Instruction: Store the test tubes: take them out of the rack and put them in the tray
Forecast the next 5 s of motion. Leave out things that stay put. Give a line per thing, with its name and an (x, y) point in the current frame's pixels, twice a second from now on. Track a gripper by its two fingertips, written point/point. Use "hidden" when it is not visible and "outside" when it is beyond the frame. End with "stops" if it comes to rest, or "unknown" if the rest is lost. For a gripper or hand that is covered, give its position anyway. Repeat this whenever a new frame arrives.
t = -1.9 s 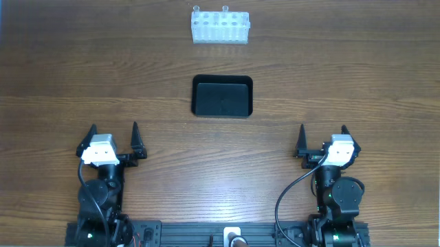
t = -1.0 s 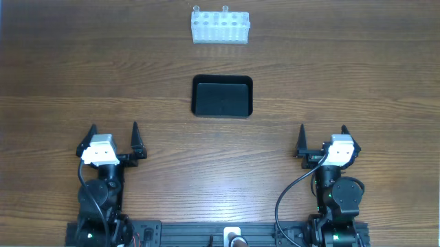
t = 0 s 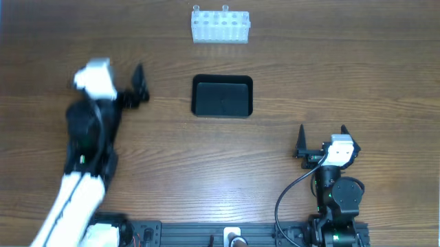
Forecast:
robot's left gripper: (101, 72)/(138, 71) outside outside outside (177, 4)/(208, 5) (181, 6)/(206, 7) (187, 6)/(201, 6) (193, 7)/(201, 7) (197, 7)/(200, 7) (196, 2)/(200, 2) outside

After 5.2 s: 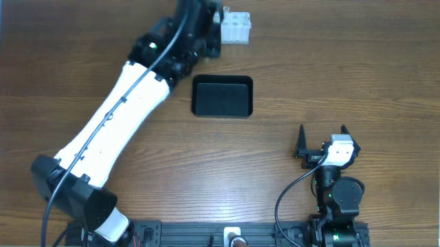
robot's left gripper: (203, 32)/(208, 32) (203, 72)/(207, 71) (201, 76)/(204, 76) (200, 75)/(203, 75) (198, 76)/(209, 75) (205, 5)/(227, 5) (202, 12)/(226, 13) (203, 12)/(225, 12) (205, 9)/(226, 10) (209, 9)/(223, 10) (215, 11)/(222, 11)

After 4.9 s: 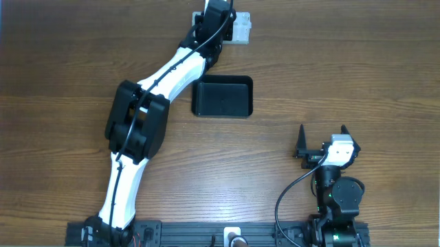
clear test tube: hidden hidden hidden hidden hidden (217, 90) (217, 95) (214, 96) (211, 97) (208, 98) (208, 98)
robot's left gripper: (214, 11)/(222, 12) (217, 11)/(221, 12) (220, 11)/(224, 12) outside (207, 44)/(212, 43) (212, 74)/(216, 73) (214, 75)/(218, 75) (212, 77)/(215, 77) (206, 81)/(216, 80) (197, 30)/(225, 30) (108, 27)/(147, 22)

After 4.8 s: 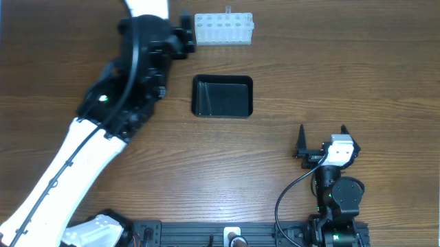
robot's left gripper: (140, 12)/(179, 9) (89, 74)/(127, 69) (98, 112)/(134, 111) (108, 125)/(142, 124) stops
robot's right gripper: (303, 126)/(341, 126) (304, 126)/(341, 126) (303, 126)/(341, 126) (303, 126)/(341, 126) (303, 126)/(341, 126) (303, 126)/(341, 126) (304, 125)/(342, 126) (298, 90)/(339, 85) (225, 58)/(257, 47) (206, 24)/(238, 22) (206, 12)/(237, 13)

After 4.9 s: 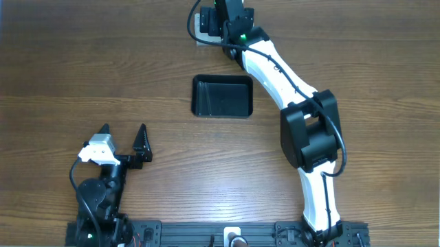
robot's right gripper: (206, 12)/(237, 13) (204, 6)/(236, 8) (204, 8)/(235, 7) (209, 8)/(234, 7) (213, 12)/(230, 11) (217, 11)/(230, 11) (224, 11)/(233, 10) (227, 11)/(230, 10) (228, 11)/(230, 11) outside (230, 52)/(232, 52)

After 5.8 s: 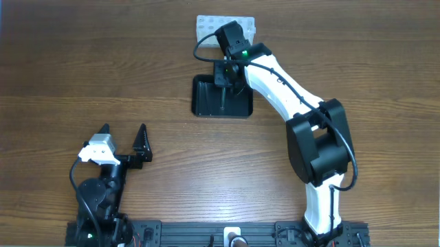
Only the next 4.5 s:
clear test tube: (223, 95) (222, 97) (219, 98) (212, 98) stops
robot's right gripper: (223, 79)/(225, 79) (221, 78)/(224, 78) (218, 80)/(226, 81) (215, 77)/(232, 77) (227, 9)/(264, 4) (235, 22)/(266, 19) (244, 18)/(269, 16) (246, 19)/(260, 18) (247, 19)/(252, 19) (249, 18)/(250, 18)

